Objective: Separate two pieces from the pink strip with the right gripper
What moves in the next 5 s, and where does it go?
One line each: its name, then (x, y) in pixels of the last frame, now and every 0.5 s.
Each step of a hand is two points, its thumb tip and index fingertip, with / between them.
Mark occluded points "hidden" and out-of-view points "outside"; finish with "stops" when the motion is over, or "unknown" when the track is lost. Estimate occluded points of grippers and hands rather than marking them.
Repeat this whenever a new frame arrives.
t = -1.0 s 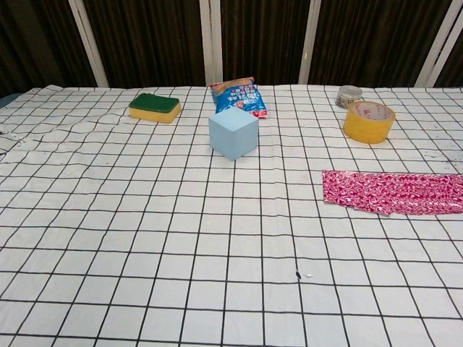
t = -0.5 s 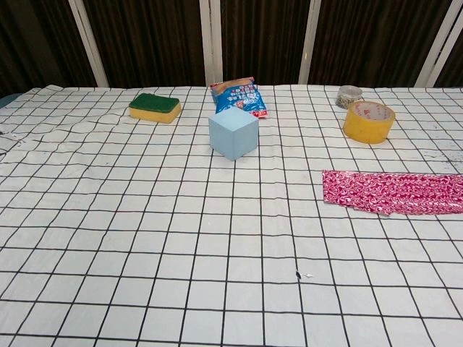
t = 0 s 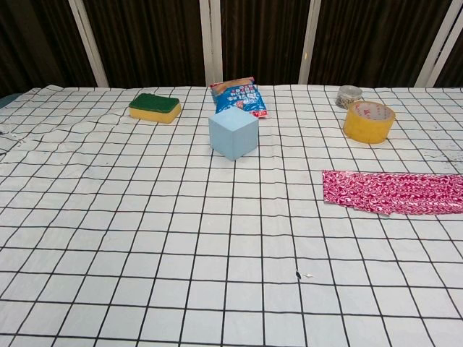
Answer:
pink patterned card: (341, 188) (341, 188) (341, 188) (341, 188) (341, 188) (341, 188) (341, 188) (339, 189) (330, 192) (307, 199) (281, 210)
right robot hand: outside outside outside (450, 199)/(393, 161) (417, 199)/(333, 164) (405, 200)/(334, 173) (407, 210)/(336, 185) (400, 213)/(329, 189) (391, 218)/(320, 192) (369, 226)/(297, 199) (344, 237)/(271, 210)

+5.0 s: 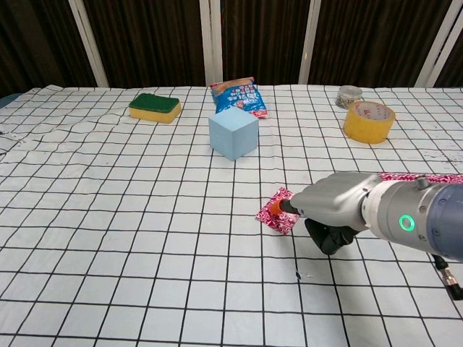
pink patterned card: (354, 190) (354, 190) (354, 190) (354, 190) (358, 196) (355, 207) (364, 224) (383, 248) (388, 260) stops
right robot hand: (344, 237)/(271, 210) (367, 195)/(295, 168) (404, 202)/(336, 178) (414, 209)/(346, 187) (423, 217)/(349, 193) (428, 233)/(347, 204) (449, 252)/(355, 220) (462, 282)/(373, 243) (462, 302)/(378, 260) outside outside

